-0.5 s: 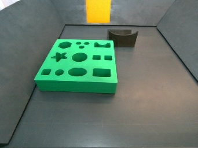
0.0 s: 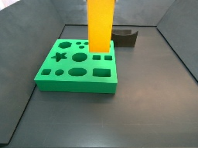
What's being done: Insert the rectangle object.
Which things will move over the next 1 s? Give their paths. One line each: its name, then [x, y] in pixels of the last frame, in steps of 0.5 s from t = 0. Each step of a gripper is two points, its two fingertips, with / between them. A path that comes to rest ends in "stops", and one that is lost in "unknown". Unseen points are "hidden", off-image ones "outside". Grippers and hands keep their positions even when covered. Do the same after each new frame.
orange rectangular block: [100, 22] [103, 38] [105, 46]
robot gripper: [88, 13]/[113, 15] [91, 31]/[116, 32] [93, 38]/[118, 40]

